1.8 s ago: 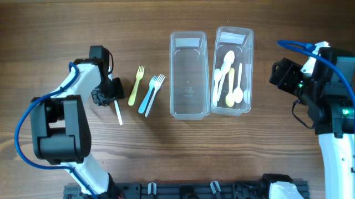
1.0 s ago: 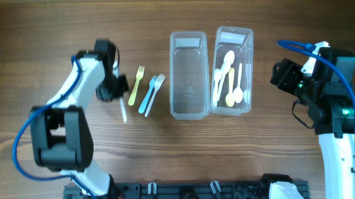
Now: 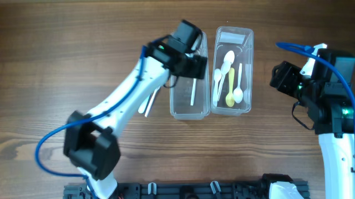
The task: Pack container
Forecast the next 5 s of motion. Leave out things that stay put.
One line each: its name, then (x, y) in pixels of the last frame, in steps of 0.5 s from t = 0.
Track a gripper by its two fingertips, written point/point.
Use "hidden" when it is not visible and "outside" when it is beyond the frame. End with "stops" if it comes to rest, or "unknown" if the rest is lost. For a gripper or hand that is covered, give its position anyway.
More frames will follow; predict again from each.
white plastic fork: (195, 83) (195, 83) (195, 83) (195, 83) (195, 83) hidden (186, 66) (182, 70) stops
yellow plastic fork: hidden hidden (136, 86) (136, 89) (150, 73) (182, 82) (194, 85) stops
robot's left gripper: (179, 64)/(202, 67) (123, 65)/(144, 66) (132, 84)/(145, 86) (138, 86)/(138, 86) (153, 53)/(153, 53) (195, 65)/(202, 67) (145, 57)/(167, 61) (137, 82)/(152, 85) (153, 92)/(166, 96) (152, 99)/(164, 103) (158, 100)/(159, 100)

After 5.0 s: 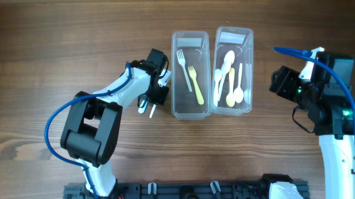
white plastic fork: (158, 96) (159, 65) (192, 72) (193, 78) (195, 83) (195, 83) (195, 83) (195, 83) (195, 83) (196, 84) (198, 85)
blue plastic fork: (148, 95) (148, 95) (148, 95) (148, 95) (148, 95) (148, 95) (148, 95) (150, 96) (153, 99) stops
robot's left gripper: (158, 100)/(159, 100) (158, 69)/(158, 69) (192, 70)/(198, 71) (134, 56)/(156, 58) (132, 77)/(148, 80) (144, 89)/(157, 93) (147, 89)/(156, 92) (149, 97)/(149, 97) (142, 85)/(150, 88) (144, 92)/(153, 100) (150, 99)/(155, 105)

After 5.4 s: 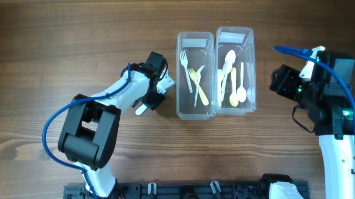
blue plastic fork: (153, 102) (146, 87) (171, 85) (195, 83) stops
robot's left gripper: (151, 101)/(152, 101) (148, 84)/(148, 84) (193, 62)/(194, 62) (192, 63)/(202, 65) (116, 61)/(124, 60) outside/(39, 150) outside/(42, 151) stops
robot's right gripper: (274, 74)/(295, 82) (274, 73)/(295, 82) (274, 73)/(295, 82) (273, 68)/(297, 78) (279, 60)/(304, 67) (302, 114)/(347, 115) (302, 109)/(347, 110) (305, 109)/(332, 118) (312, 108)/(346, 118) (276, 110)/(318, 104) (259, 119)/(294, 114)

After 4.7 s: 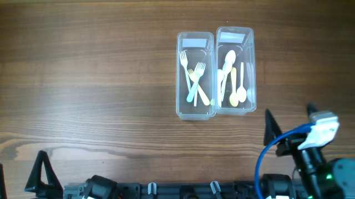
robot's left gripper: outside/(43, 151) outside/(43, 151) outside/(43, 151) outside/(43, 151) outside/(43, 151) outside/(43, 151) outside/(43, 151) (30, 120)/(64, 100) (73, 111)/(102, 102) (86, 114)/(110, 106) (89, 113)/(113, 106)
robot's right gripper: (267, 111)/(304, 106) (255, 119)/(287, 114) (248, 119)/(278, 115) (246, 118)/(275, 114) (247, 114)/(275, 110) stops

